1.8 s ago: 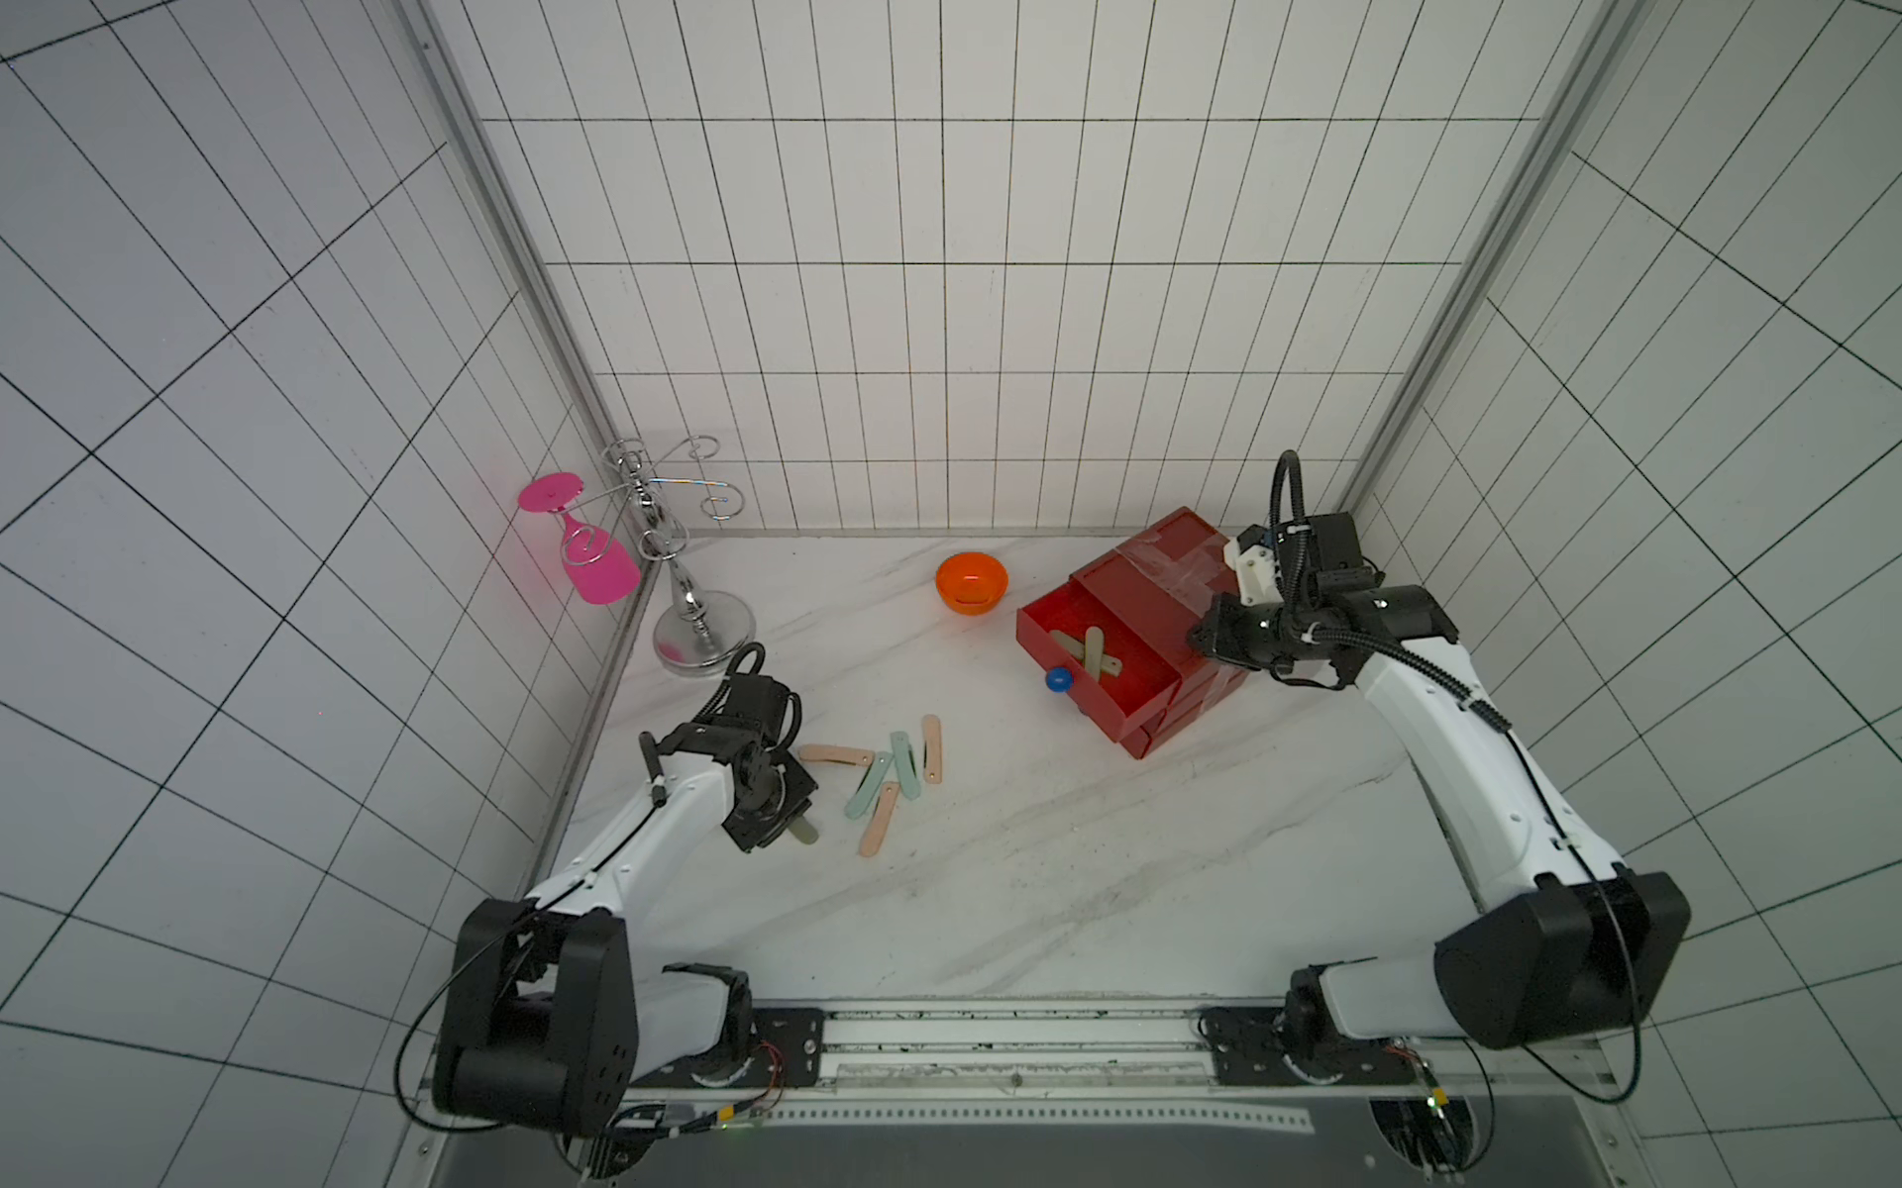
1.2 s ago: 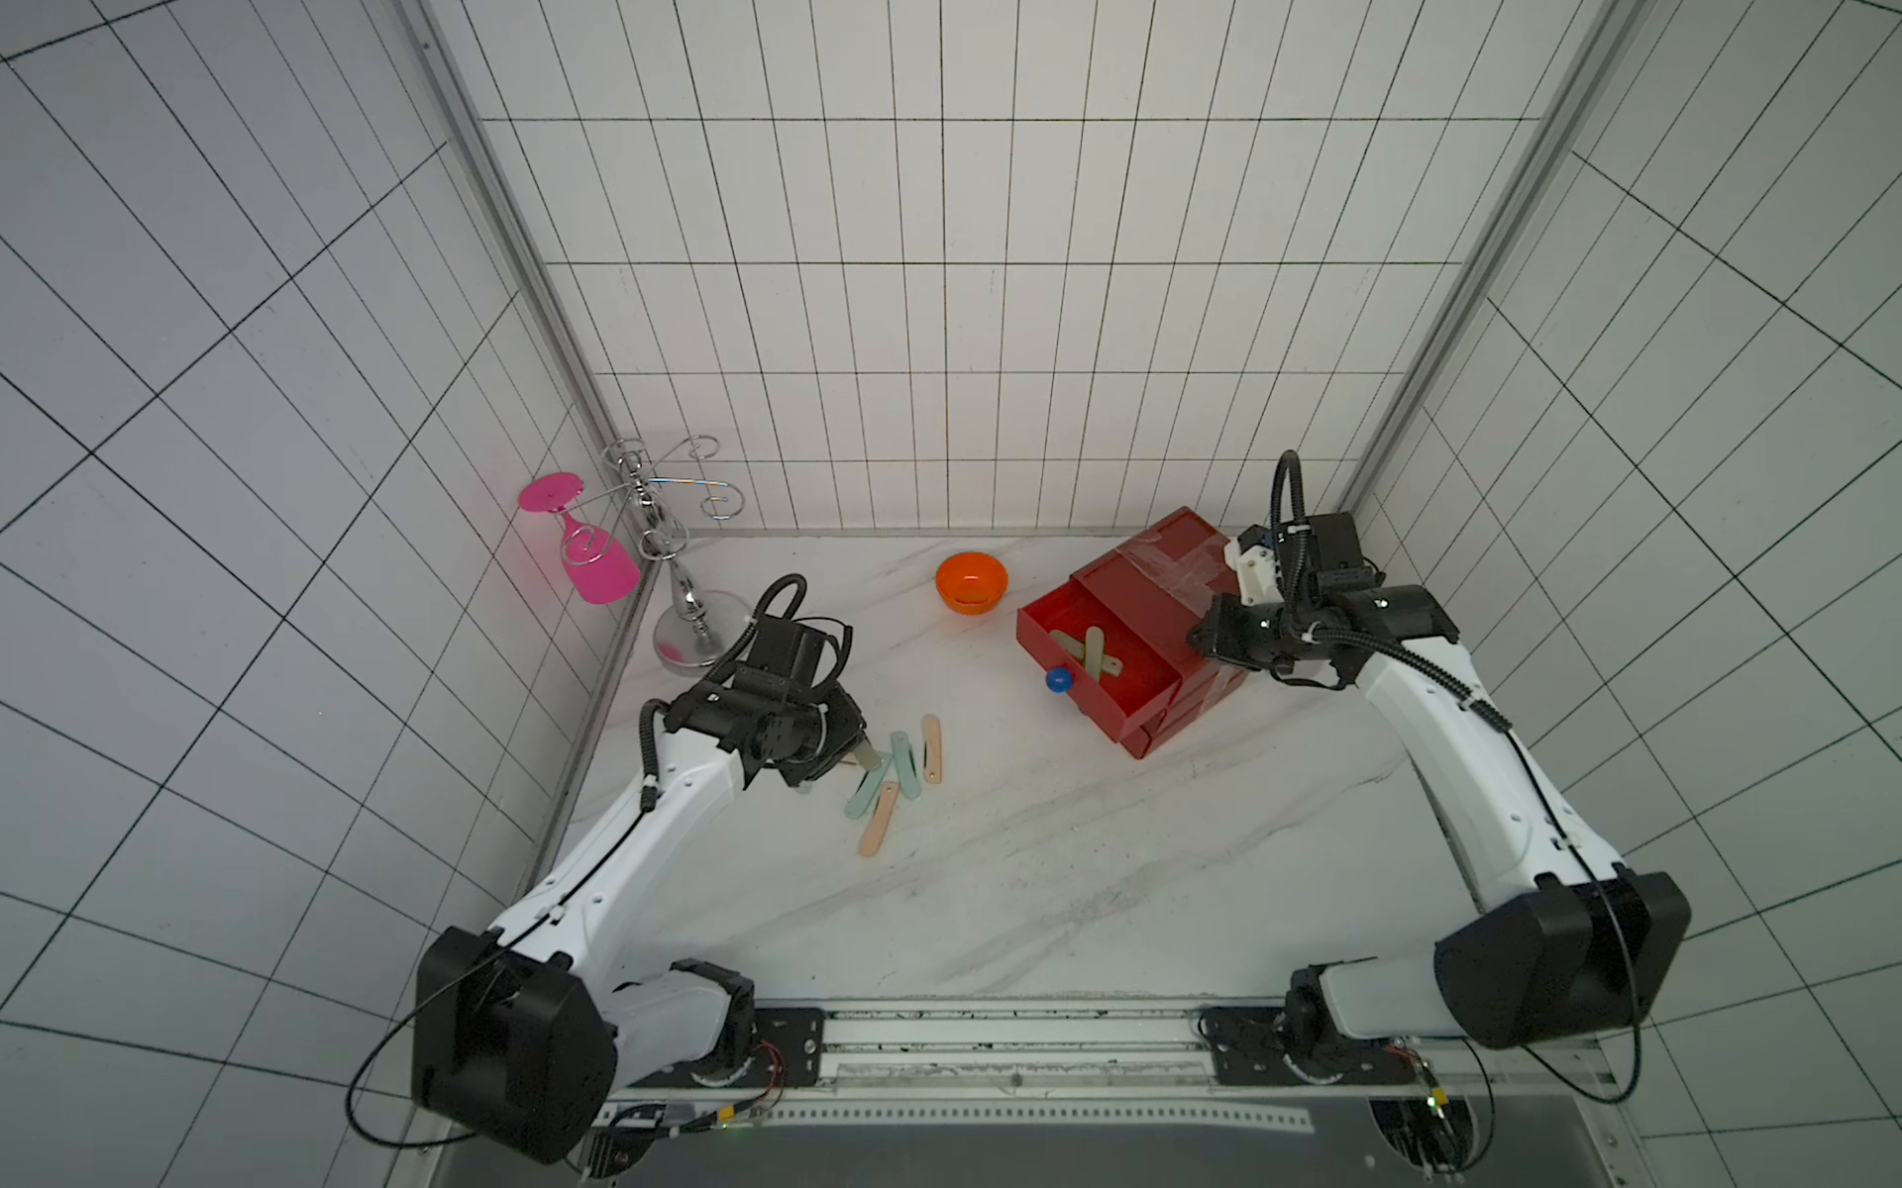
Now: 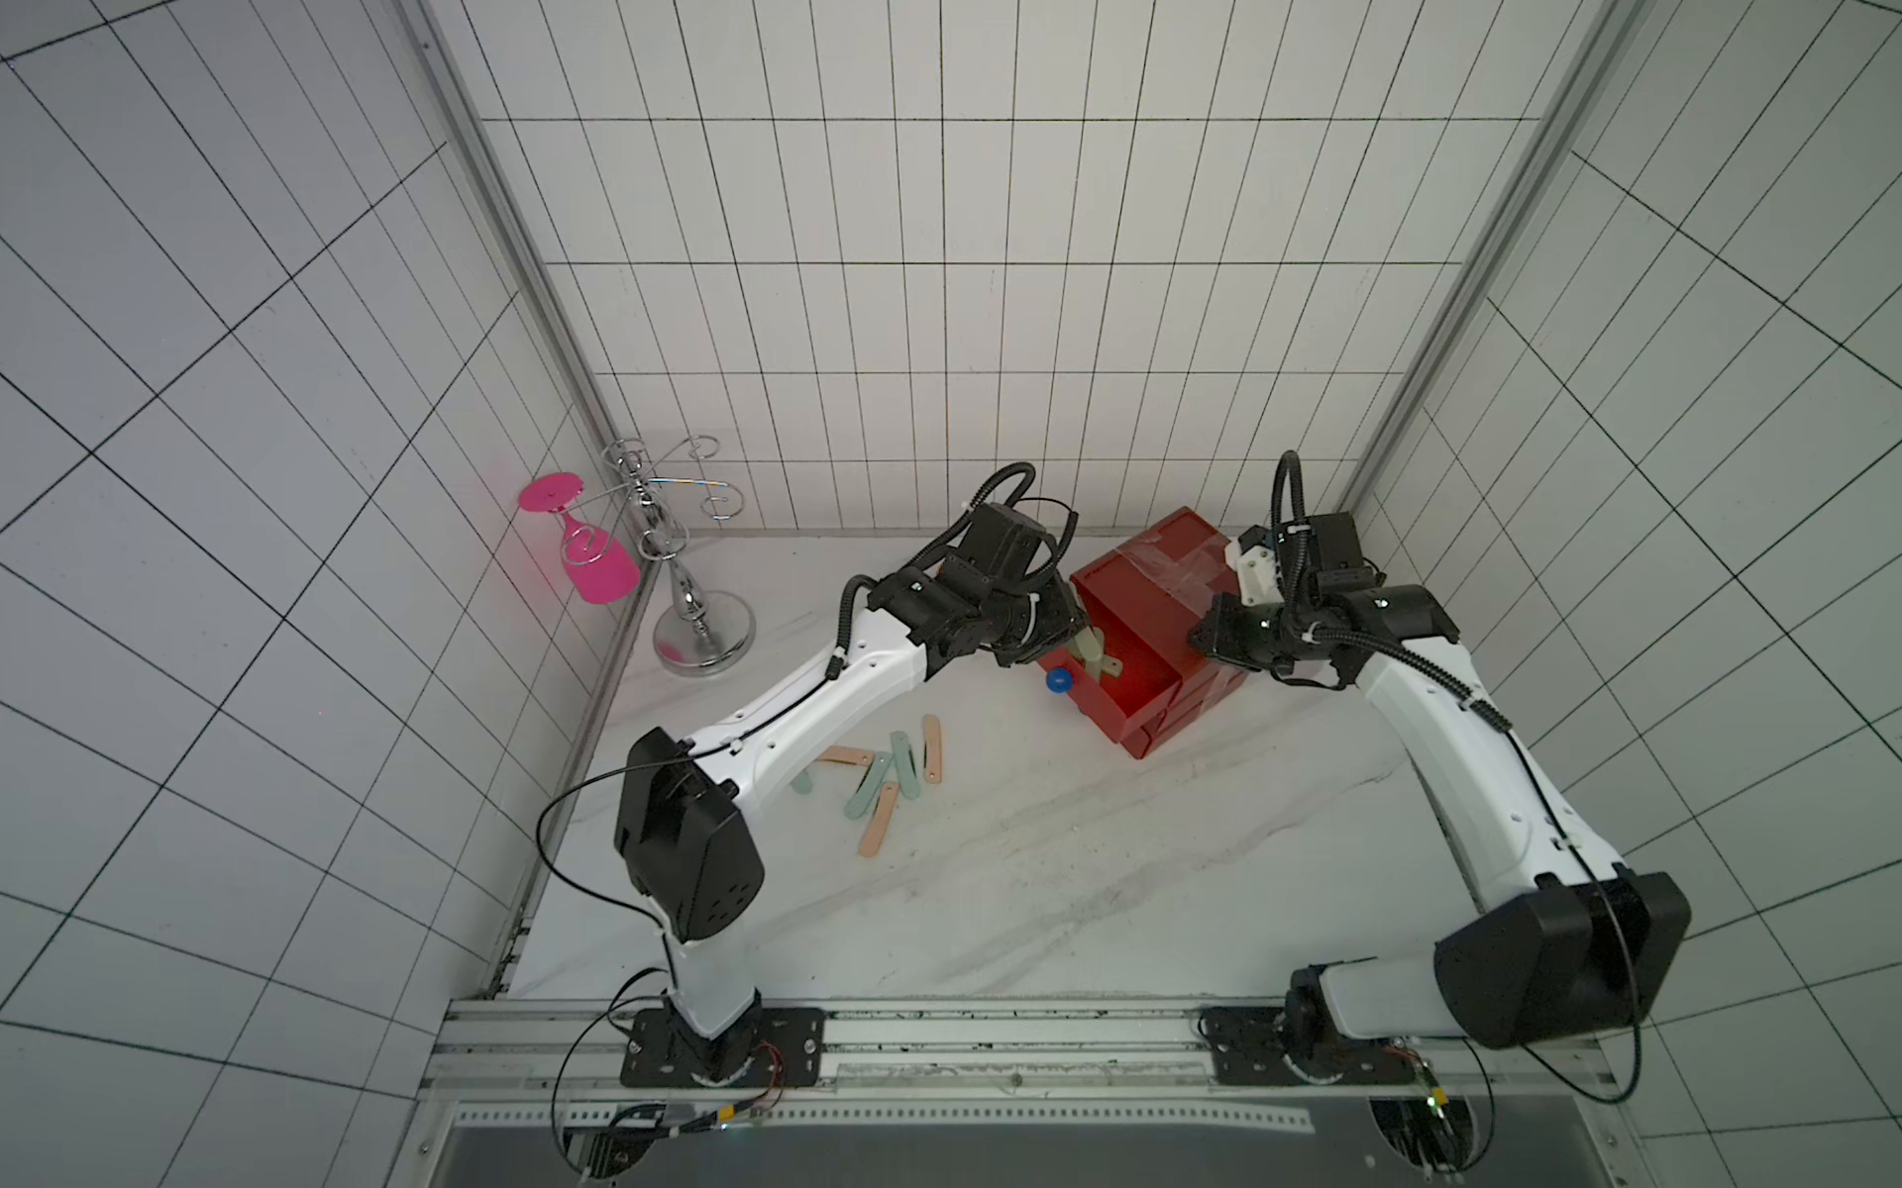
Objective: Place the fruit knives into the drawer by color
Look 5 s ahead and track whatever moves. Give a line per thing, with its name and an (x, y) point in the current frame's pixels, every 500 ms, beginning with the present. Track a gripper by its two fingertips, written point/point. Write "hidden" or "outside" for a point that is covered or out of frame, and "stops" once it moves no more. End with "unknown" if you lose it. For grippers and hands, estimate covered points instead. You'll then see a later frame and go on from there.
olive green fruit knife: (1082, 636) (1095, 646) (1114, 650) (1124, 650) (1126, 650) (1128, 652) (1129, 653) (1129, 653) (1129, 653) hidden hidden
red top drawer with blue knob: (1094, 659) (1094, 659) (1094, 659) (1094, 659) (1094, 659) (1095, 661) (1097, 662) (1097, 662) (1097, 662) (1115, 648) (1135, 632)
left gripper: (1070, 639)/(1085, 627) (1084, 647)/(1098, 635) (1095, 647)/(1106, 636) (1102, 640)/(1114, 622) (1081, 612)/(1096, 591) (1030, 646)/(1043, 627) (1005, 688)/(1017, 672) (1020, 694)/(1030, 679) (1038, 682)/(1047, 670) (1062, 662)/(1069, 650) (1086, 645)/(1091, 633)

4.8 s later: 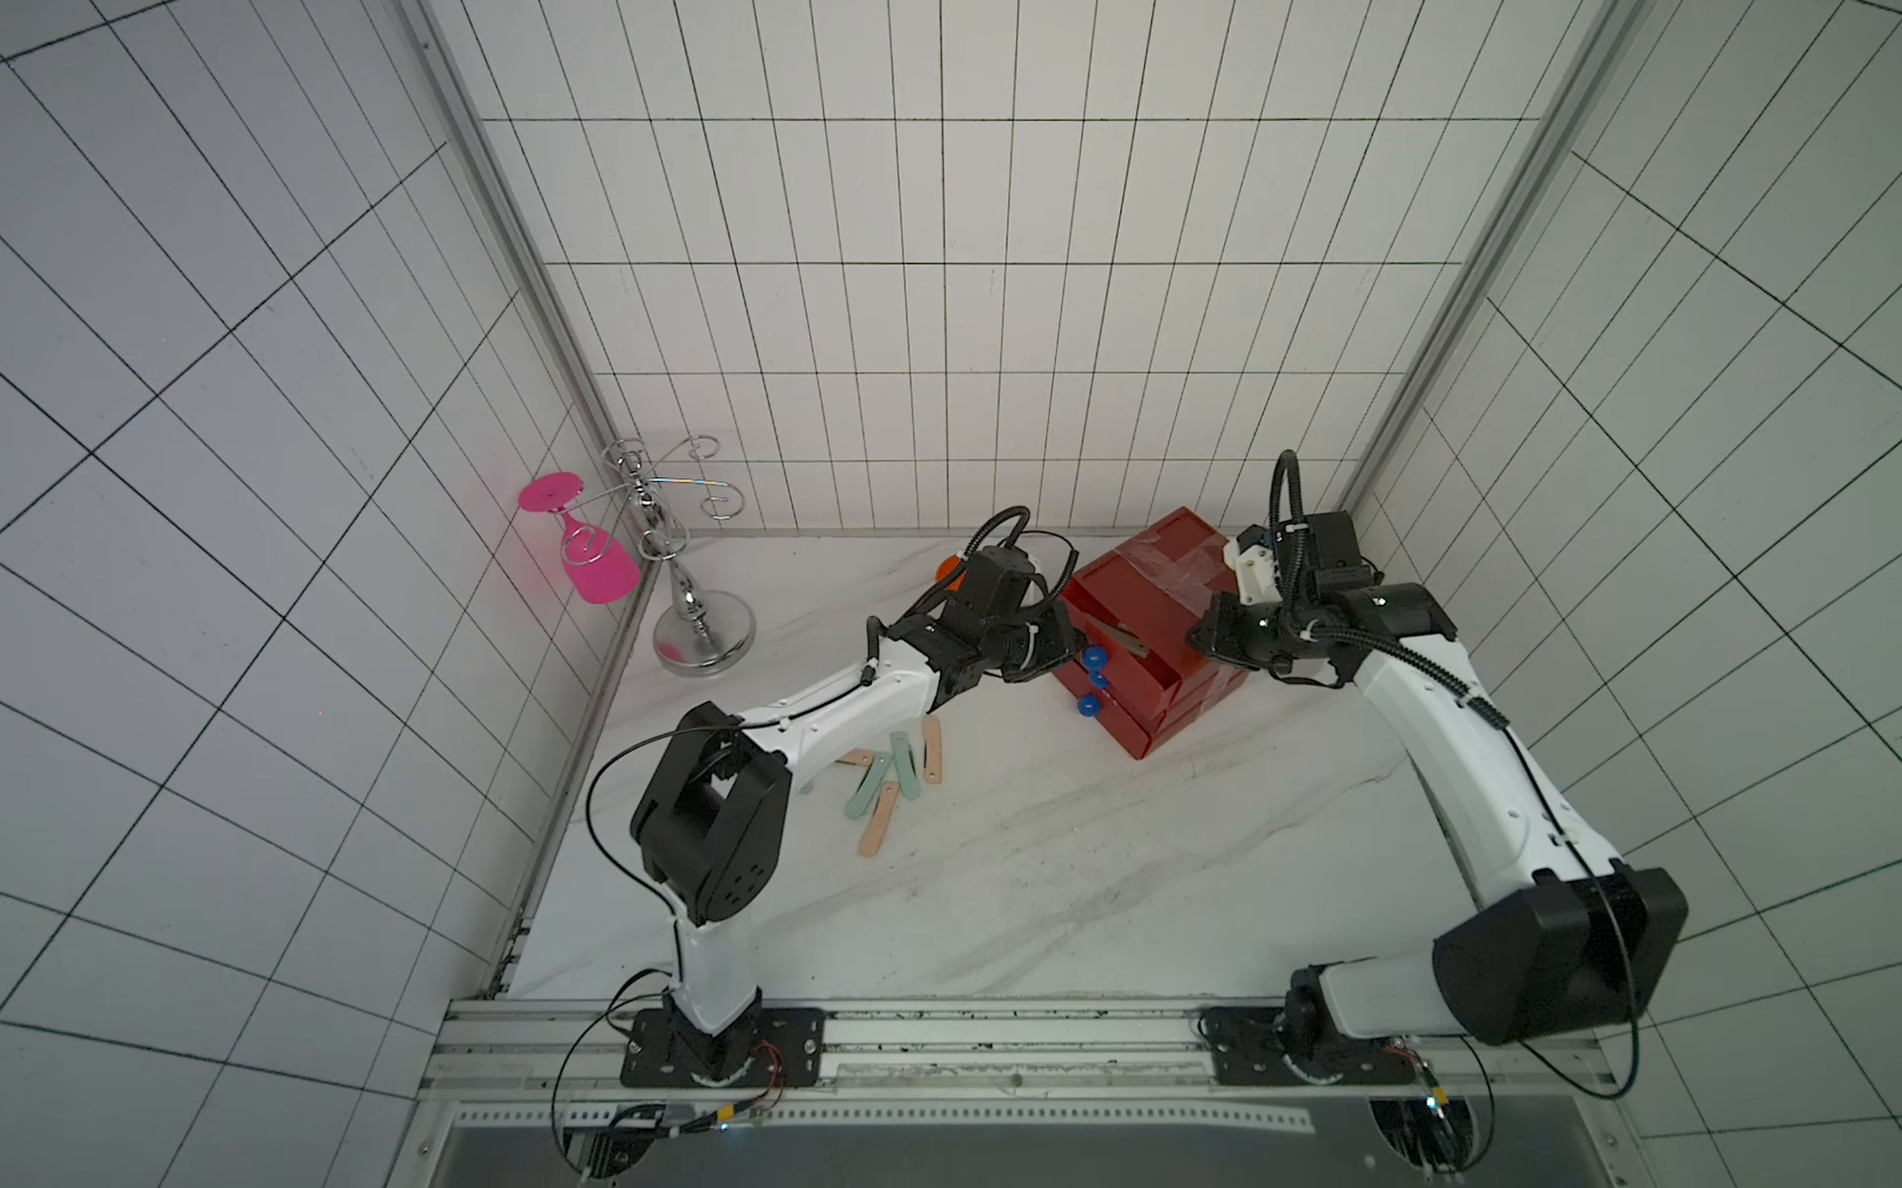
red middle drawer with blue knob: (1135, 656) (1135, 656) (1135, 656) (1135, 656) (1135, 656) (1135, 656) (1135, 656) (1135, 656) (1112, 668) (1082, 683) (1082, 683)
left gripper: (1076, 650)/(1082, 639) (1097, 639)/(1103, 627) (1088, 663)/(1096, 643) (1083, 683)/(1091, 657) (1092, 682)/(1096, 659) (1100, 681)/(1100, 661) (1106, 679)/(1103, 662) (1106, 677)/(1103, 662) (1079, 689)/(1073, 674) (1049, 707)/(1043, 692) (1022, 710)/(1022, 680)

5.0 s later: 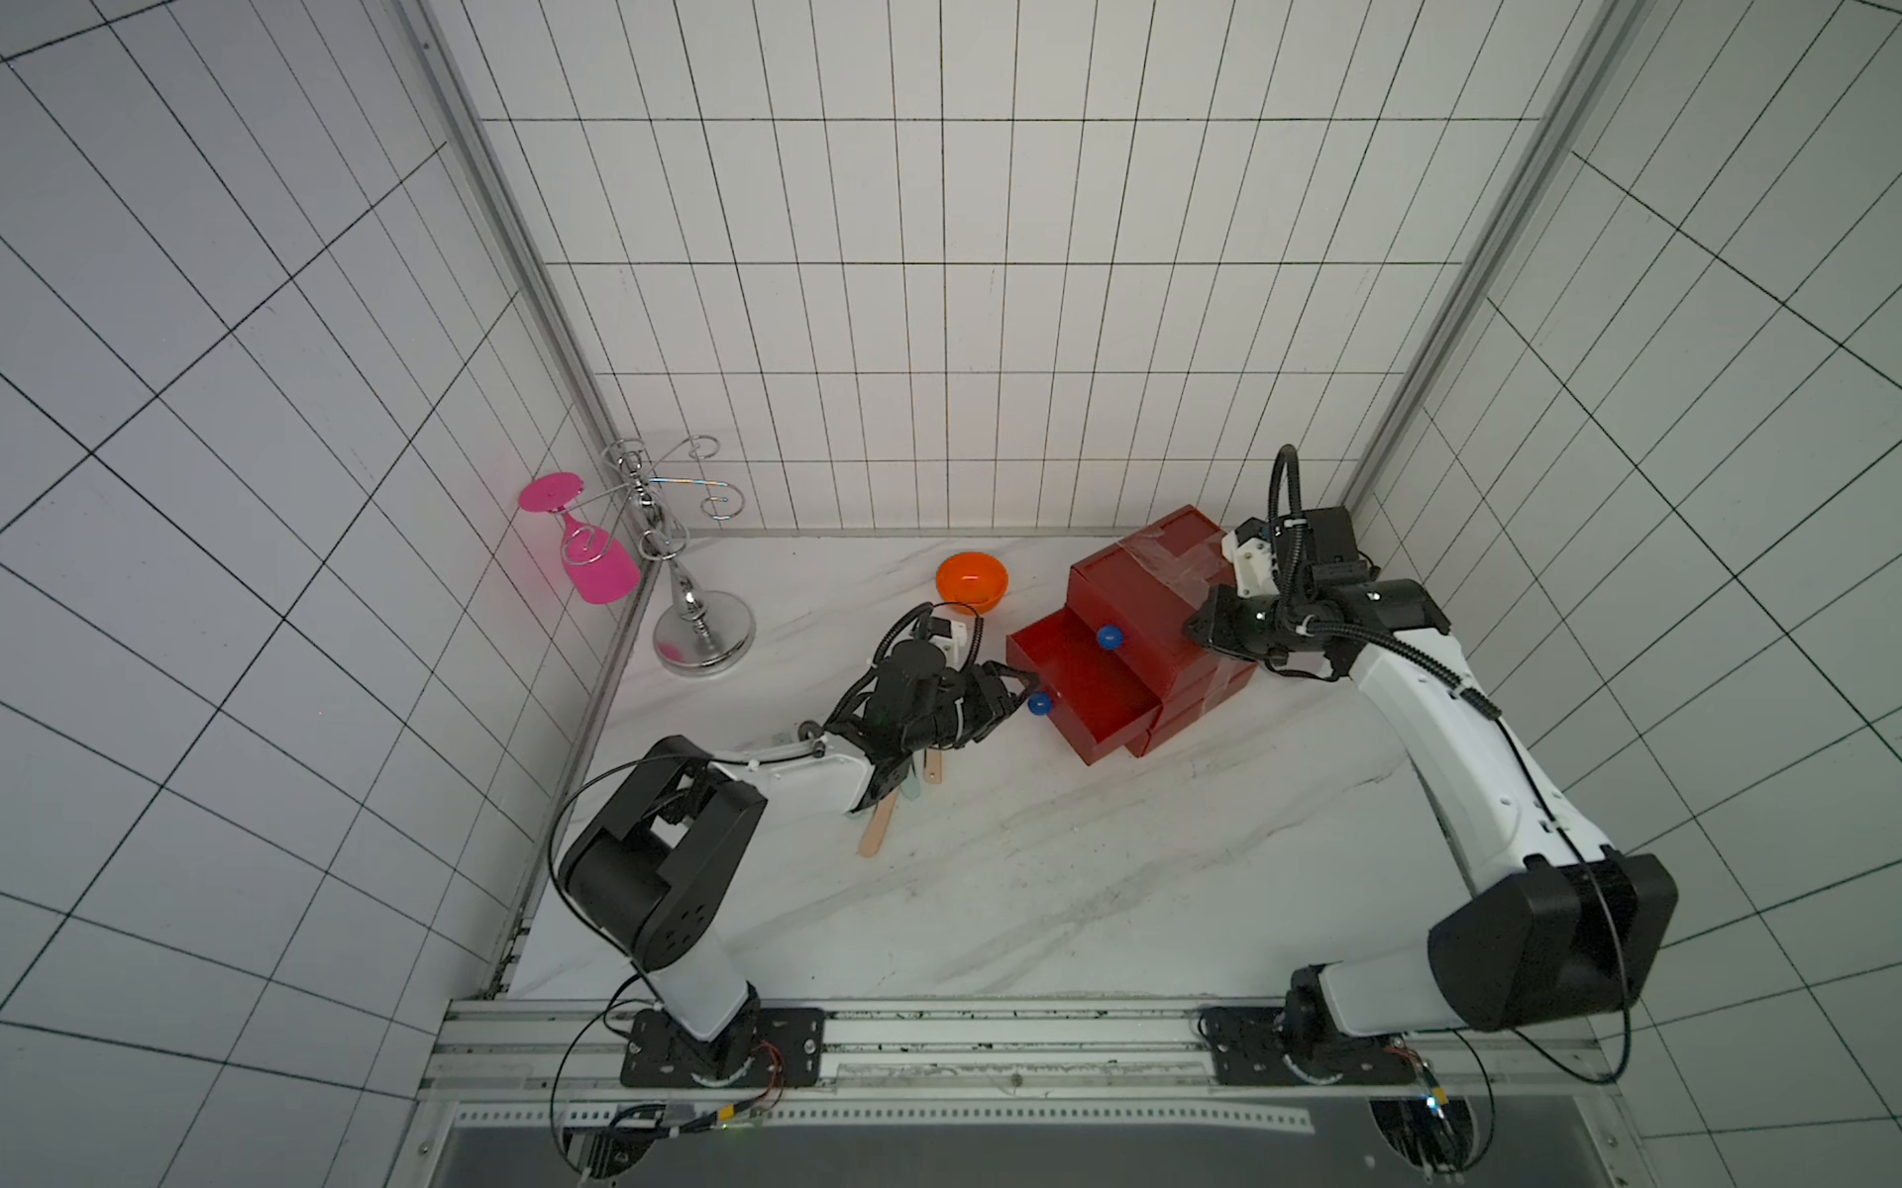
left gripper: (1022, 710)/(1022, 680) (953, 717)/(964, 685) (855, 758)/(893, 736) (816, 780)/(874, 770) (820, 784)/(879, 782) (828, 785)/(884, 785) (836, 787)/(885, 787) (853, 784)/(879, 784) (856, 785)/(877, 785) (854, 790)/(877, 790) (862, 772)/(883, 772)

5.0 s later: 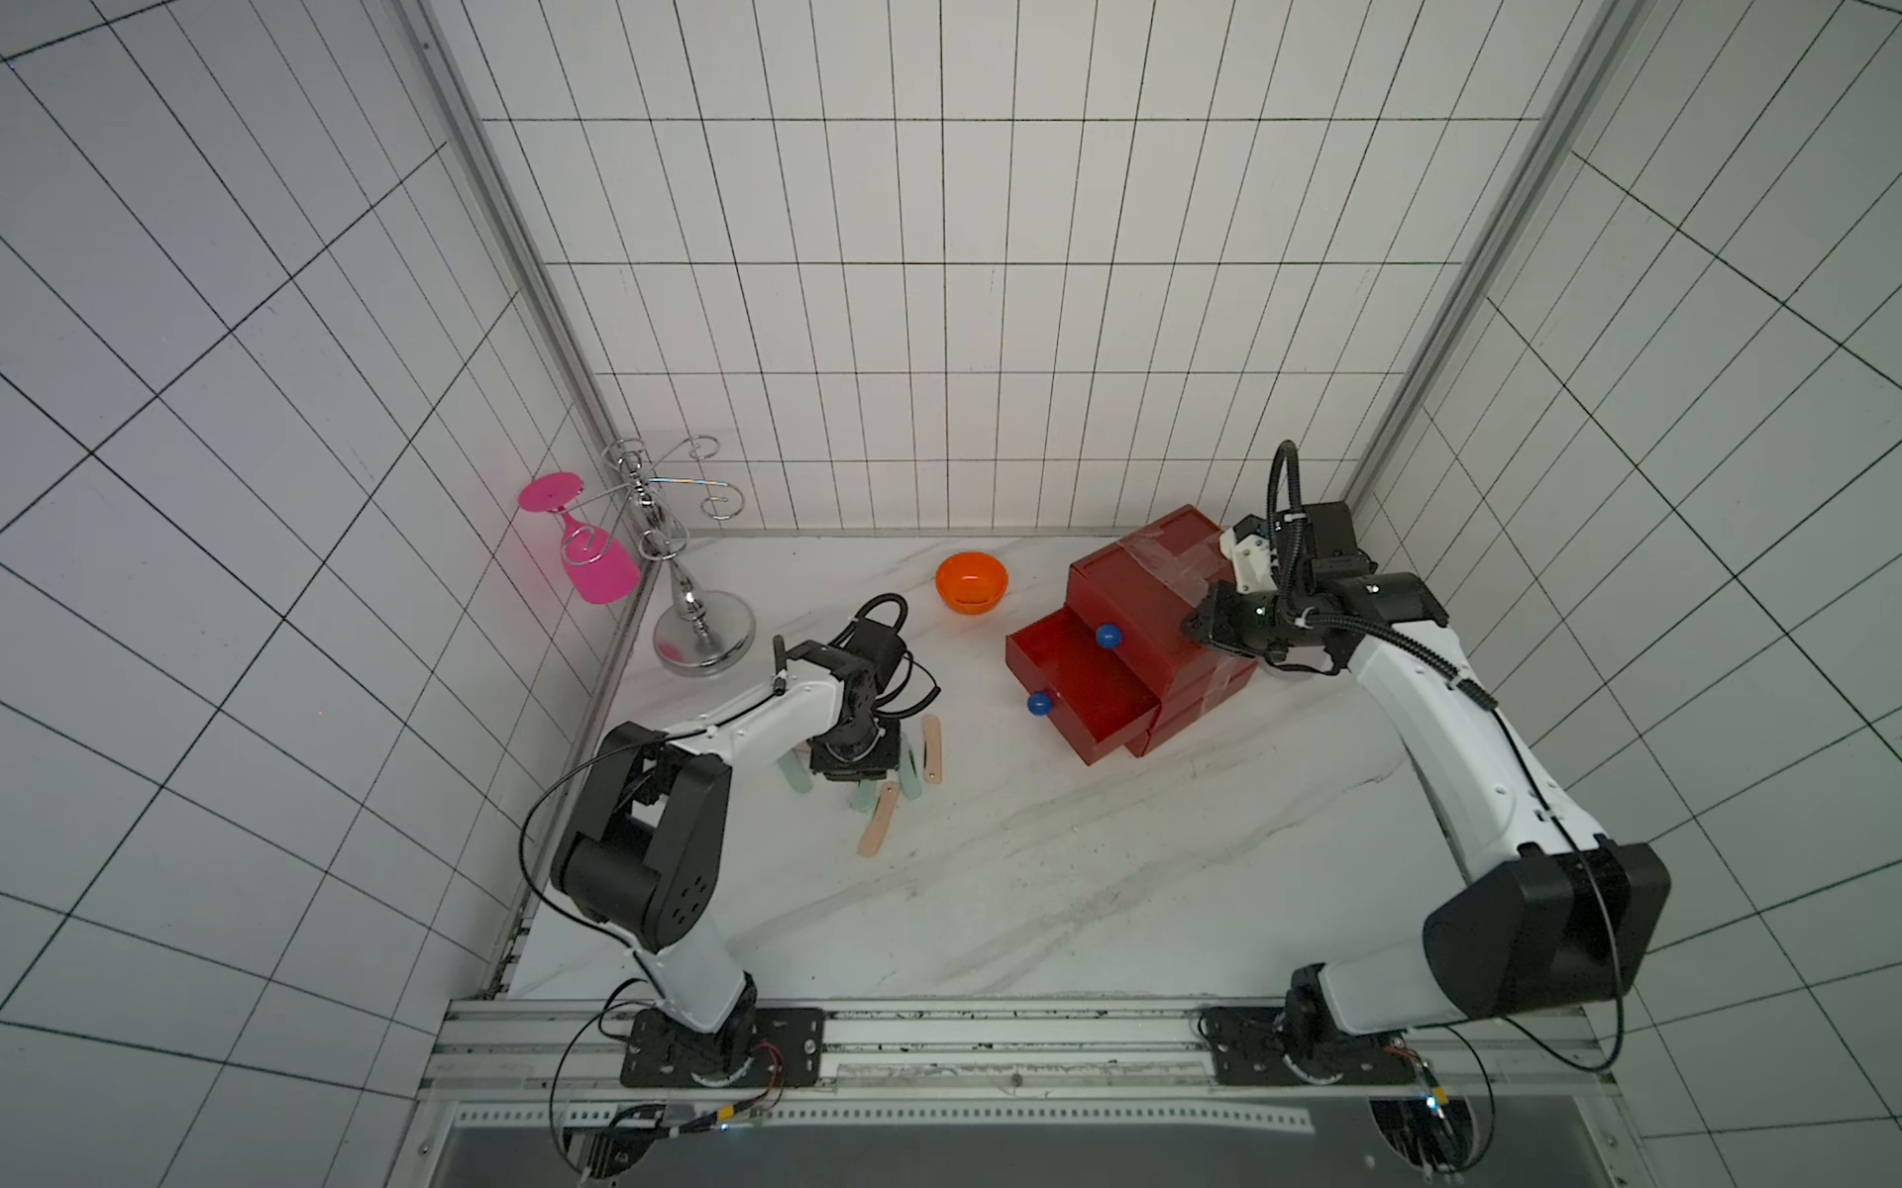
mint green fruit knife: (871, 778) (915, 737) (1047, 678) (1076, 669) (1079, 674) (1079, 674) (1081, 676) (1094, 686) stops
left gripper: (859, 775)/(880, 775) (906, 731)/(927, 731) (1038, 678)/(1056, 675) (1067, 669)/(1085, 666) (1070, 674)/(1088, 671) (1070, 674)/(1088, 671) (1068, 675)/(1089, 670) (1056, 673)/(1095, 658) (1021, 637)/(1060, 623) (867, 712)/(909, 699) (780, 748)/(828, 727)

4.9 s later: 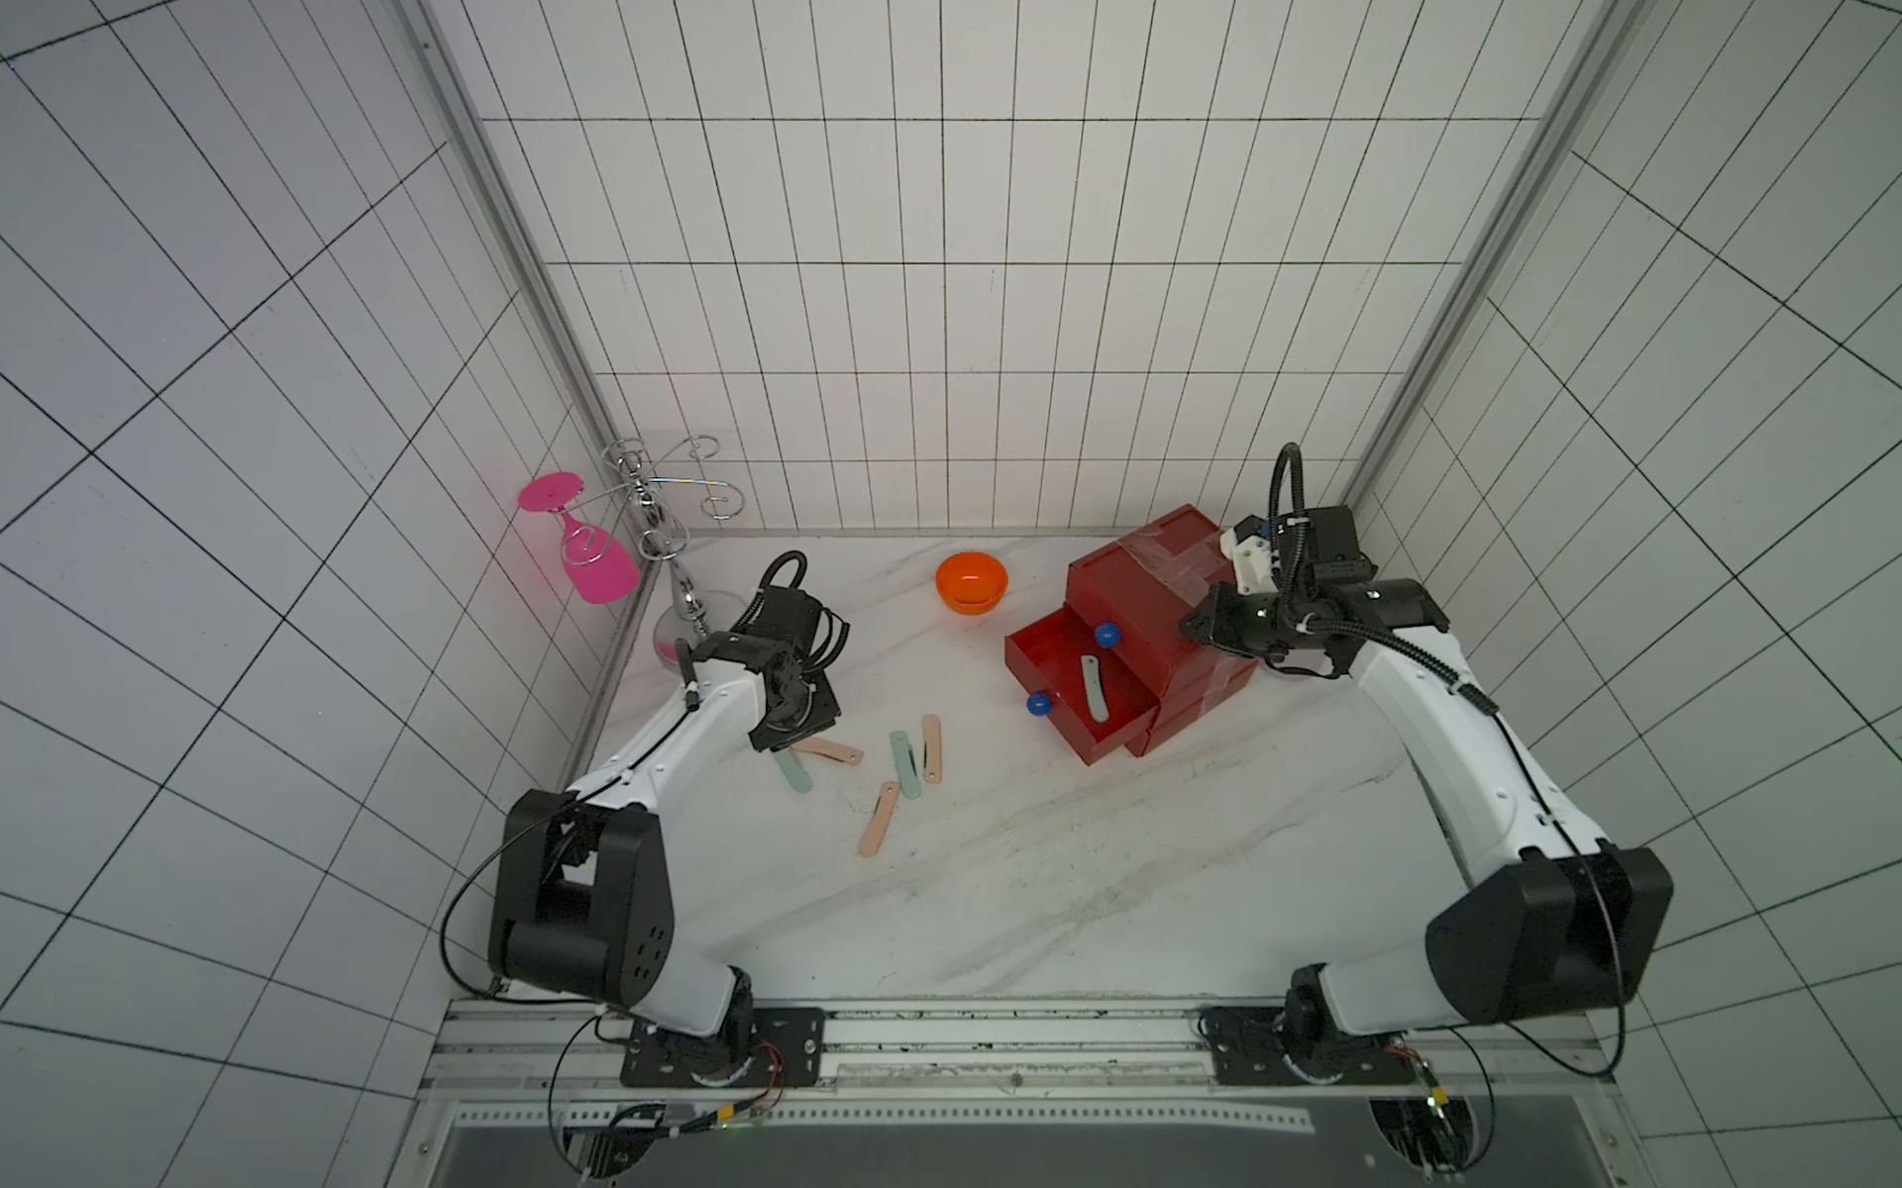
mint green fruit knife: (790, 766) (790, 766) (790, 766) (792, 766) (802, 762) (832, 757) (862, 752) (930, 719) (1022, 680) (1076, 674) (1079, 677)
left gripper: (782, 745)/(829, 725) (767, 763)/(817, 745) (766, 772)/(813, 755) (775, 769)/(808, 758) (791, 765)/(811, 759) (820, 759)/(841, 753) (850, 753)/(871, 747) (921, 719)/(942, 713) (1013, 677)/(1031, 671) (1067, 674)/(1085, 668) (1070, 680)/(1088, 674)

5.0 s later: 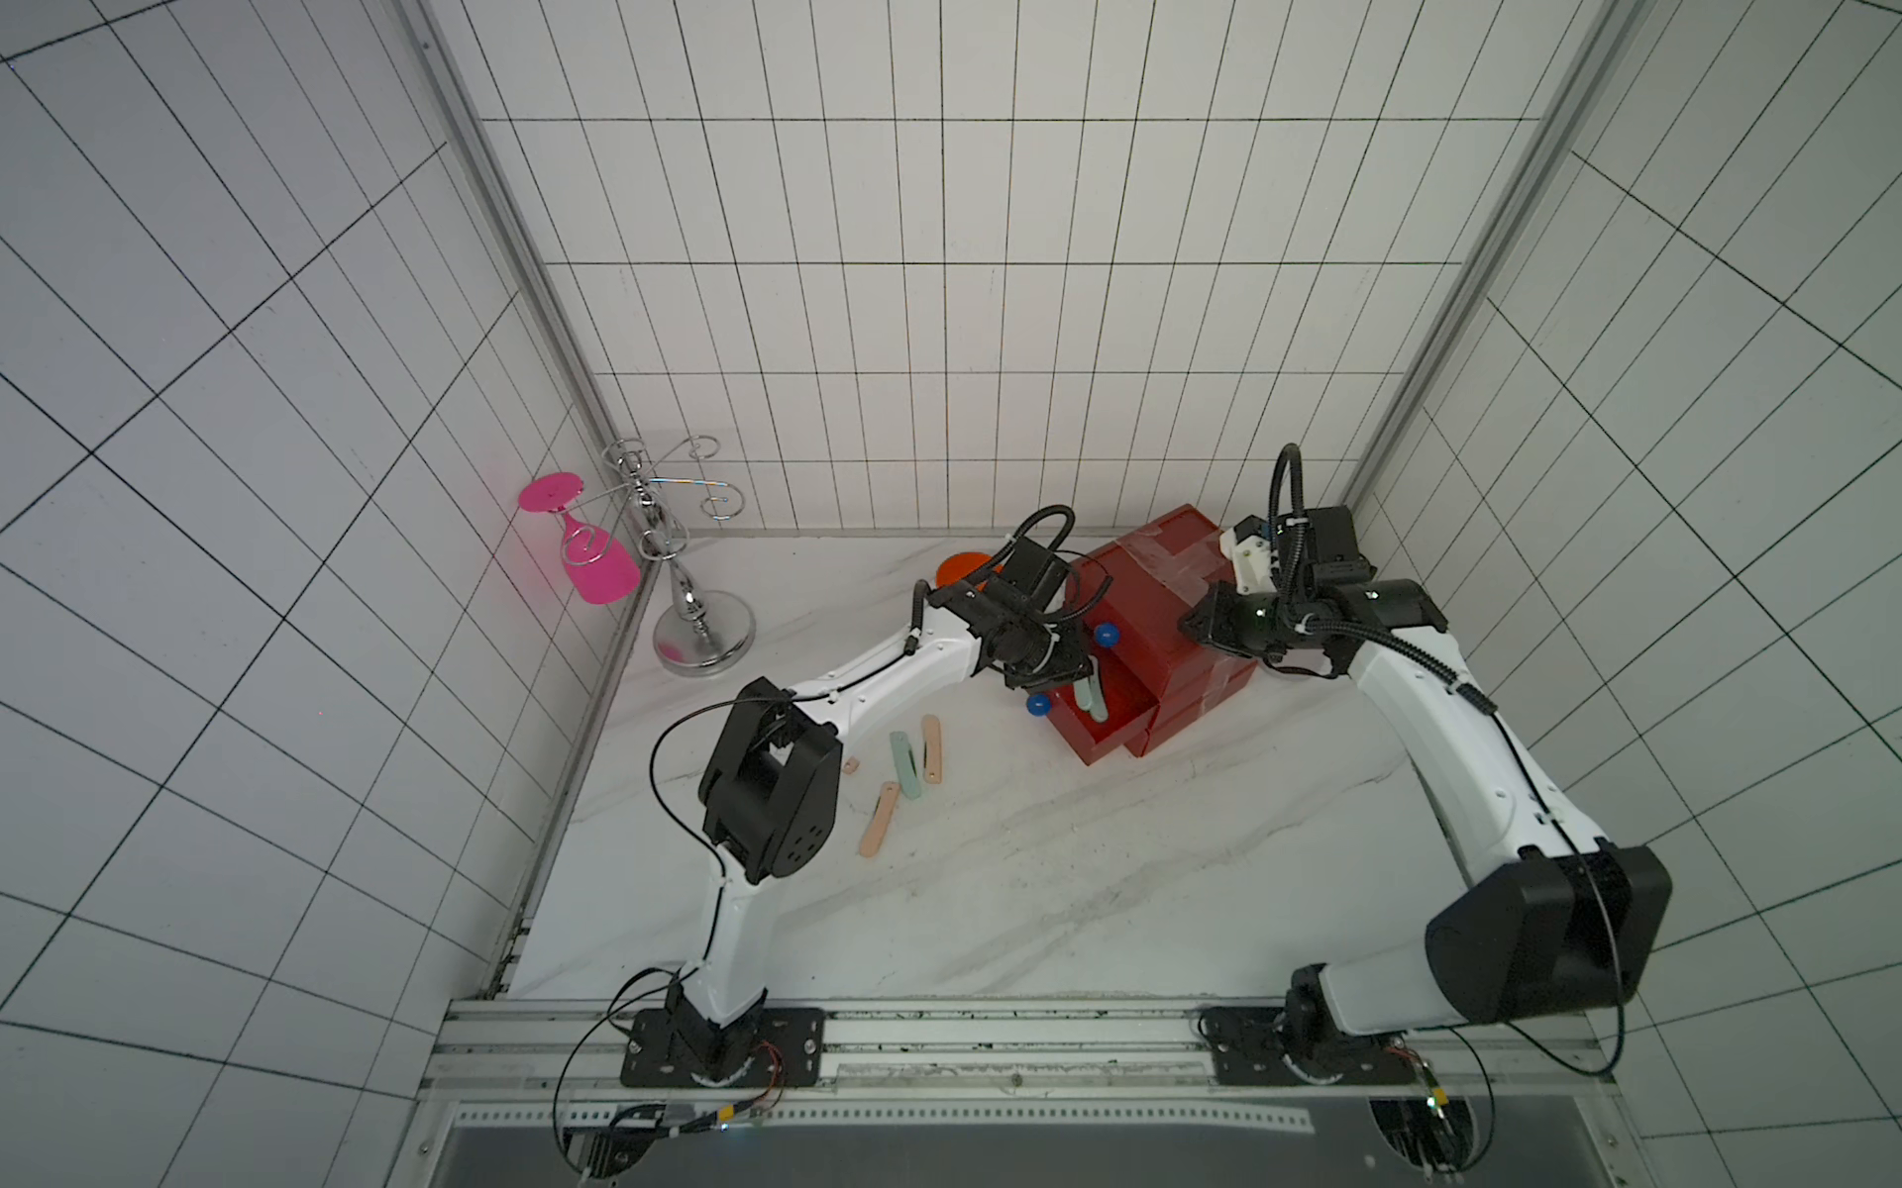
left gripper: (1070, 680)/(1088, 674) (1070, 680)/(1088, 674) (1058, 683)/(1097, 671) (1055, 662)/(1094, 650) (948, 692)/(990, 683) (880, 734)/(933, 728) (871, 751)/(927, 745) (877, 758)/(929, 752) (884, 765)/(930, 759) (893, 769)/(923, 765) (895, 772)/(915, 772)

